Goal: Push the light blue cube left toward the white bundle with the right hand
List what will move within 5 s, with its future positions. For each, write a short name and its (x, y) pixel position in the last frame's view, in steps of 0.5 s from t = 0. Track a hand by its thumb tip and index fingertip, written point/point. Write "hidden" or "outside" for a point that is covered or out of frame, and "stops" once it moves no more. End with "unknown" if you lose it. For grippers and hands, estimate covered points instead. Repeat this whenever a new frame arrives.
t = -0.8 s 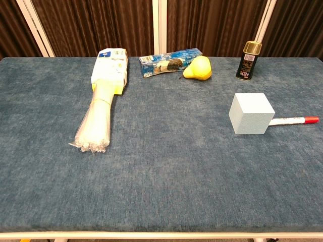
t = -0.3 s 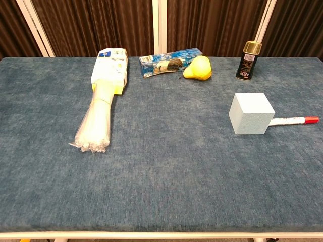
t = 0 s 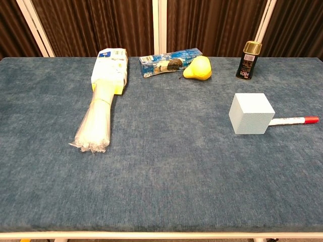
light blue cube: (251, 113) (251, 113) (251, 113) (251, 113) (251, 113) (243, 113) (210, 114) (192, 114) (183, 114) (148, 114) (132, 114)
white marker with red cap: (291, 121) (291, 121) (291, 121) (291, 121) (295, 117) (286, 115) (252, 117) (249, 117) (229, 116) (191, 116) (178, 114)
right robot hand: outside (322, 117)/(318, 95) (309, 123)/(308, 108) (301, 127)/(303, 116) (306, 122)/(306, 114) (298, 120)/(297, 112) (265, 122)/(264, 114) (263, 122)/(262, 113) (245, 121)/(243, 113) (208, 121)/(207, 113) (197, 118)/(195, 109)

